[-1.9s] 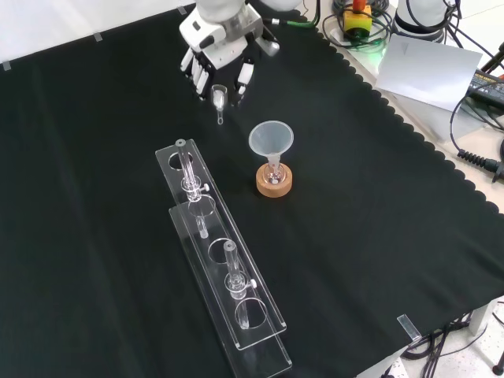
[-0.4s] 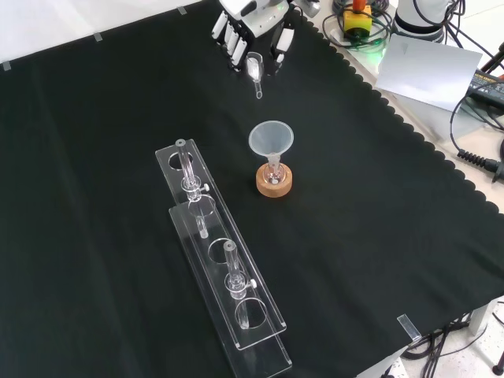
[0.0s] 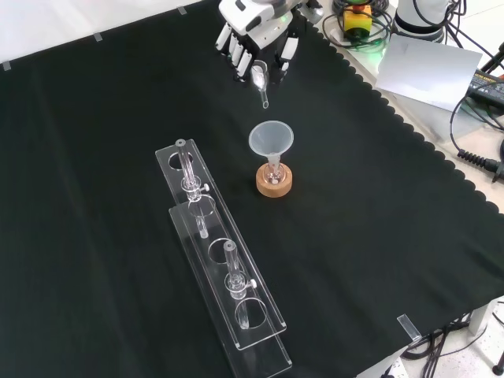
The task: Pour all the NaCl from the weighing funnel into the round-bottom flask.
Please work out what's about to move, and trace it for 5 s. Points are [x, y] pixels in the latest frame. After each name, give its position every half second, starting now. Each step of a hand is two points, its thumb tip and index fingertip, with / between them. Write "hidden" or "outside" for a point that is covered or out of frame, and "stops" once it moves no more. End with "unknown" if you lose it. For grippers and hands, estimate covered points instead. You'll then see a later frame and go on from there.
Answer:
glass weighing funnel: [261, 80] [262, 87] [263, 90] [265, 93] [264, 94] [265, 97] [269, 102] stops
white five-fingered robot hand: [280, 80]/[240, 80] [283, 84]/[243, 88] [283, 87]/[244, 93] [285, 89]/[245, 98] [284, 89]/[244, 99] [285, 91]/[245, 102] [289, 94]/[247, 108] [289, 94]/[247, 109] [290, 94]/[248, 110] [290, 94]/[249, 110] [291, 95]/[253, 114]

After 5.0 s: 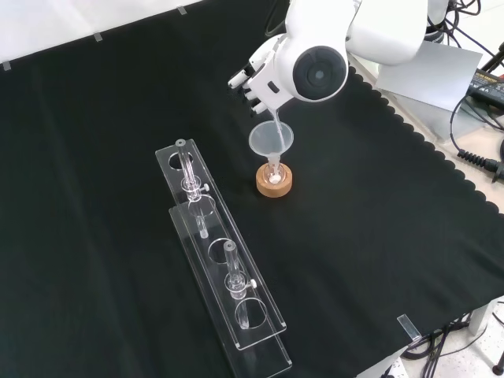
glass weighing funnel: [271, 102] [270, 100] [271, 101] [273, 103] [274, 106] [275, 109] [275, 108] [273, 105] [271, 101] [266, 95] [259, 88]
white five-fingered robot hand: [291, 95]/[253, 114] [290, 94]/[252, 114] [290, 94]/[253, 115] [290, 95]/[255, 116] [291, 98]/[257, 120] [291, 100]/[259, 122] [291, 99]/[258, 121] [289, 96]/[256, 119] [288, 92]/[255, 116] [284, 84]/[247, 104] [280, 76]/[238, 90]

